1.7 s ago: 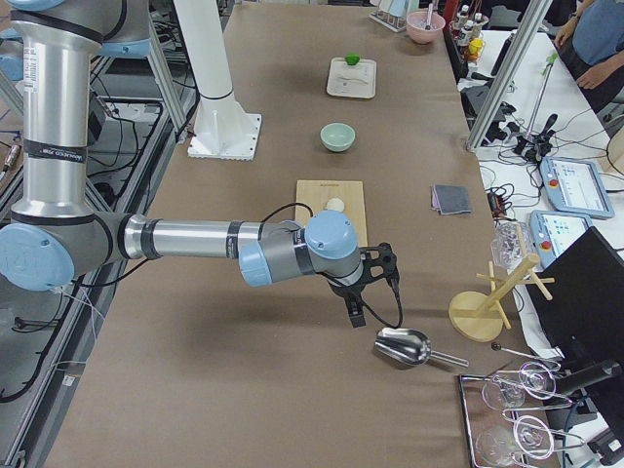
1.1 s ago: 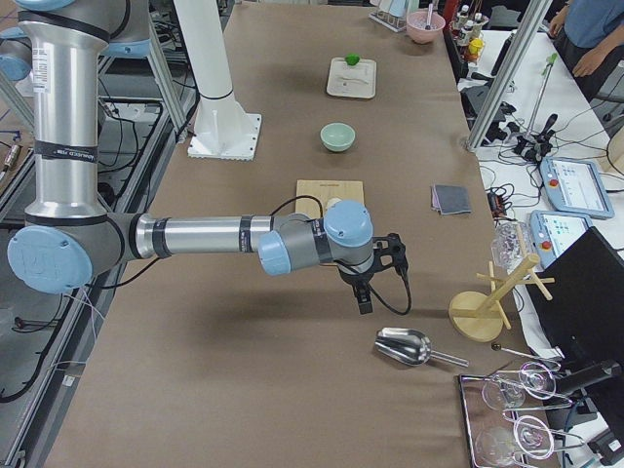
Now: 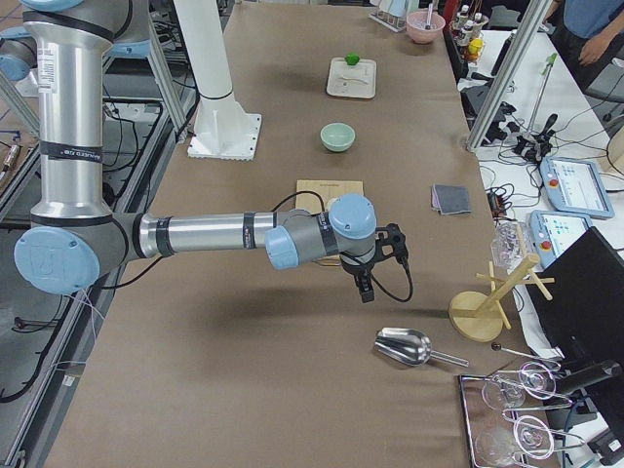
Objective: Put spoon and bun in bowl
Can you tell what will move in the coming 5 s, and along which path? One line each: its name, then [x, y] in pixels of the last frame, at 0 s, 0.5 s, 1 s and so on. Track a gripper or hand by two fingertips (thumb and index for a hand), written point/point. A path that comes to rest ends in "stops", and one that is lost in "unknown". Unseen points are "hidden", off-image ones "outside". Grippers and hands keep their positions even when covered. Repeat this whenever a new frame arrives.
white spoon: [352, 79] [352, 79] [352, 79] [352, 79] [352, 79] [352, 79] [352, 79] [353, 80] [354, 85] [351, 94] [347, 103]
hand on the left: [547, 19]/[542, 21] [549, 20]/[543, 23] [550, 21]/[544, 24] [550, 21]/[544, 24] [550, 21]/[544, 24] [551, 22]/[543, 24] [551, 22]/[543, 24] [551, 21]/[543, 24] [552, 23]/[544, 26] [551, 30]/[543, 32] [551, 36]/[542, 38]
hand on the right: [583, 52]/[580, 61] [580, 63]/[576, 72] [578, 74]/[573, 83] [575, 81]/[569, 88] stops
robot's left gripper: outside/[339, 3] [344, 1]/[340, 7] [351, 20]/[346, 26] [358, 51]/[352, 58] [359, 68]/[352, 76] [354, 75]/[348, 82] [351, 80]/[348, 84] [352, 83]/[351, 84] [354, 90]/[353, 92] [348, 104]/[348, 105] [348, 108]/[347, 110]
robot's right gripper: [356, 263]/[365, 294] [353, 254]/[364, 285] [353, 229]/[363, 258] [351, 205]/[358, 231] [345, 189]/[351, 212] [339, 185]/[347, 207] [338, 184]/[346, 206] [338, 182]/[346, 204] [339, 181]/[347, 201] [337, 190]/[344, 208] [336, 199]/[340, 209]

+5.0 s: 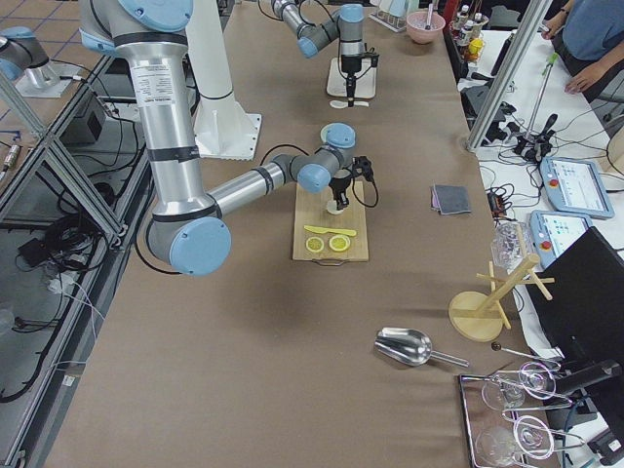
white round bun: [334, 206] [339, 187] [343, 168] [347, 149] [342, 138] [340, 138] [338, 142] hidden [338, 142] stops
white spoon: [347, 103] hidden hidden hidden [345, 134] [345, 134] [345, 134] hidden [345, 134] stops
hand on the right: [571, 81]/[565, 90] [571, 81]/[565, 89] [571, 81]/[565, 89] [571, 81]/[566, 89] [572, 80]/[566, 89] [572, 80]/[566, 88] [571, 79]/[565, 87] [571, 80]/[565, 88] [576, 76]/[571, 85] [574, 71]/[569, 80] [572, 67]/[566, 76]
robot's left gripper: [348, 108]/[347, 110] [350, 115]/[350, 117] [346, 130]/[346, 132] [341, 115]/[340, 121] [342, 69]/[340, 72] [339, 53]/[338, 56] [338, 51]/[337, 55] [339, 34]/[337, 40] [333, 18]/[330, 25] stops
robot's right gripper: [336, 199]/[340, 209] [335, 198]/[335, 199] [343, 170]/[343, 172] [350, 145]/[350, 147] [345, 131]/[345, 133] [337, 125]/[338, 131] [337, 123]/[338, 142] [353, 160]/[356, 182] [364, 229]/[371, 256] [361, 281]/[371, 312] [356, 290]/[366, 322]

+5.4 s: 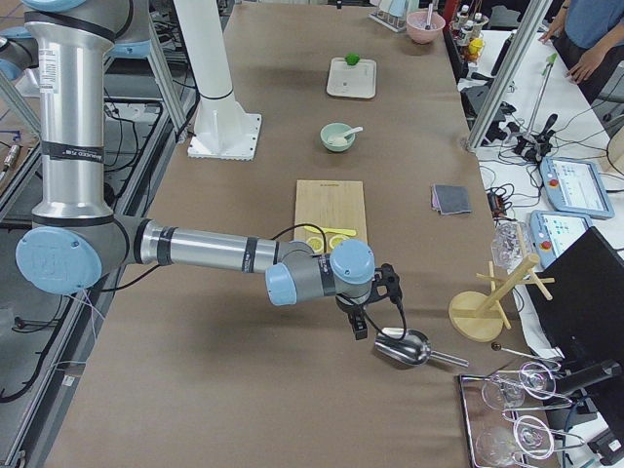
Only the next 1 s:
hand on the right: [573, 67]/[566, 76] [579, 80]/[573, 89] [583, 90]/[577, 97]
robot's left gripper: [333, 6]/[333, 11] outside/[331, 1] outside

